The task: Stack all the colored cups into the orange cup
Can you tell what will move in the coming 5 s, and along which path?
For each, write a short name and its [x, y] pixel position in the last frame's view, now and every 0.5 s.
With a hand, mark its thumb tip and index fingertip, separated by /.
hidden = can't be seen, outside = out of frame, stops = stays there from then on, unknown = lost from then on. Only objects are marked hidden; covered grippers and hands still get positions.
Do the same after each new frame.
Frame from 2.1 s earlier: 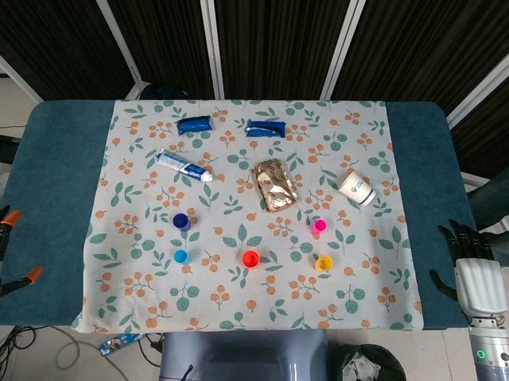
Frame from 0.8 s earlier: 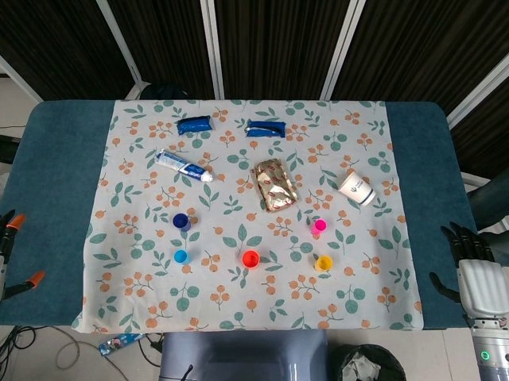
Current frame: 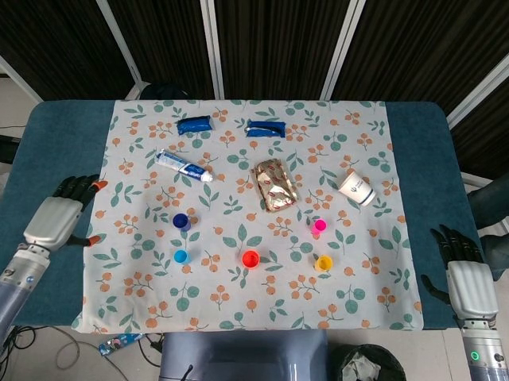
dark blue cup: [181, 222] [181, 222] [181, 222] [181, 222] [181, 222] [182, 222] [185, 221] [213, 237] [232, 249] [241, 251] [248, 253]
left robot hand: [99, 237]/[107, 183] [144, 233]/[157, 187] [167, 239]/[182, 198] [173, 237]/[185, 201] [175, 235]/[187, 202] [177, 232]/[187, 207] [181, 232]/[190, 209] [207, 247]/[218, 225] [227, 258]/[240, 237] [236, 259]/[249, 240] [242, 261]/[255, 242]
right robot hand: [422, 276]/[431, 229] [429, 275]/[439, 228] [432, 274]/[443, 228] [435, 273]/[448, 227] [434, 273]/[447, 226] [435, 273]/[448, 226] [436, 272]/[449, 226] [437, 272]/[452, 226] [439, 272]/[455, 225] [441, 271]/[458, 225] [442, 271]/[459, 225]

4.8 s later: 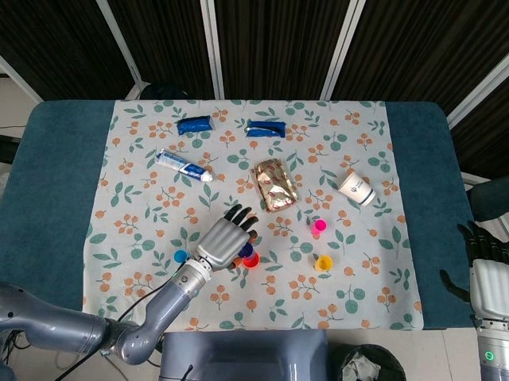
left robot hand: [240, 259]/[253, 240] [246, 264]/[259, 244] [244, 268]/[259, 245] [235, 264]/[265, 218] [142, 248]/[148, 196] [73, 243]/[56, 189] [57, 246]/[34, 192] [60, 247]/[39, 194] stops
right robot hand: [441, 271]/[458, 225] [443, 271]/[461, 225] [444, 271]/[462, 225] [445, 271]/[463, 225] [427, 277]/[440, 230] [391, 283]/[391, 240] [351, 276]/[344, 243] [334, 272]/[328, 249] [332, 276]/[328, 256] [329, 275]/[326, 255] [326, 274]/[326, 264]

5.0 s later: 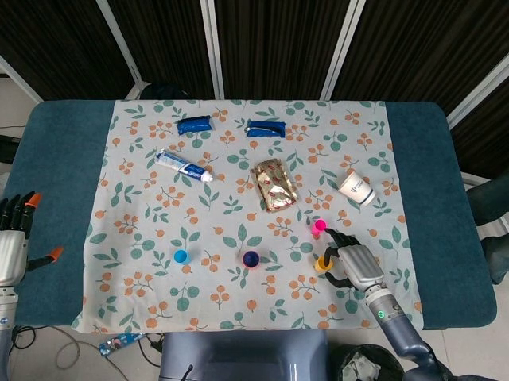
yellow cup: [324, 264] [323, 263] [321, 258] [308, 256] [278, 260] [257, 260] [251, 259] [250, 257] [255, 260] [251, 260] [251, 260]
left robot hand: [62, 248]/[40, 194] [61, 247]/[39, 194] [61, 246]/[38, 193] [61, 247]/[38, 193] [61, 247]/[39, 194] [59, 247]/[36, 193] [56, 246]/[33, 192] [56, 245]/[31, 191] [56, 246]/[32, 191] [57, 247]/[35, 192] [73, 253]/[57, 198]
right robot hand: [326, 274]/[326, 264] [324, 271]/[324, 266] [323, 267]/[324, 261] [311, 266]/[312, 261] [281, 270]/[281, 265] [260, 269]/[260, 264] [252, 268]/[252, 263] [252, 266]/[251, 261] [259, 268]/[257, 263] [280, 263]/[265, 226] [351, 253]/[343, 211]

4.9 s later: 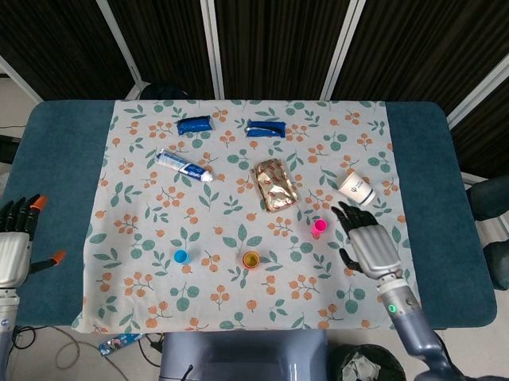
light blue cup: [182, 257] [182, 257] [182, 257] [182, 257] [182, 257] [182, 257] [182, 256] [182, 256] [201, 253] [222, 253] [242, 257]
left robot hand: [64, 252]/[45, 197] [107, 257]/[106, 202] [148, 264]/[161, 215] [179, 270]/[197, 230] [183, 269]/[198, 237] [181, 266]/[192, 241] [181, 265]/[190, 244] [181, 265]/[189, 246] [199, 262]/[209, 243] [219, 263]/[232, 242] [238, 268]/[254, 246]
right robot hand: [341, 250]/[332, 208] [389, 267]/[391, 223] [412, 275]/[418, 230] [411, 275]/[416, 231] [411, 274]/[417, 230] [412, 273]/[419, 230] stops

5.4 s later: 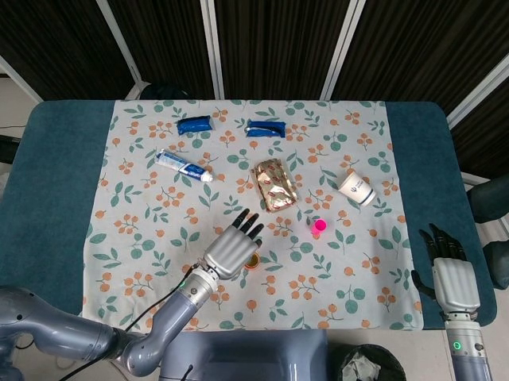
left robot hand: [243, 268]/[258, 247] [249, 268]/[263, 249] [248, 268]/[269, 243] [217, 257]/[241, 215] [142, 244]/[148, 192] [79, 246]/[64, 193] [73, 248]/[57, 195] [74, 248]/[58, 195] [75, 249]/[59, 196] [73, 248]/[56, 195] [71, 247]/[53, 194]
right robot hand: [413, 271]/[420, 230] [413, 271]/[420, 230] [413, 271]/[420, 231] [411, 272]/[416, 232] [390, 266]/[392, 225] [349, 250]/[345, 209] [318, 236]/[312, 206] [320, 234]/[315, 215] [321, 232]/[318, 218] stops

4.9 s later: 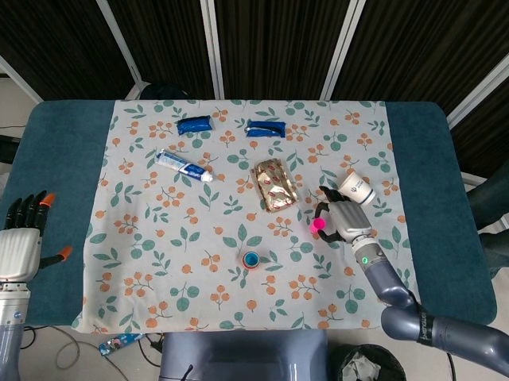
pink cup: [317, 225] [314, 244] [291, 258] [275, 255] [265, 256] [259, 255] [255, 255] [254, 258] stops
left robot hand: [71, 247]/[53, 194] [71, 247]/[52, 194] [68, 247]/[49, 194] [65, 245]/[45, 192] [65, 245]/[45, 192] [64, 245]/[45, 192] [64, 245]/[45, 192] [64, 245]/[45, 192] [63, 245]/[44, 192] [60, 245]/[40, 191] [60, 245]/[39, 192]
right robot hand: [319, 231]/[317, 217] [317, 252]/[313, 237] [295, 266]/[289, 251] [279, 263]/[273, 248] [268, 264]/[262, 249] [262, 263]/[256, 247] [258, 263]/[252, 247] [257, 265]/[251, 249] [258, 266]/[250, 246] [280, 260]/[264, 216] [348, 237]/[339, 187]

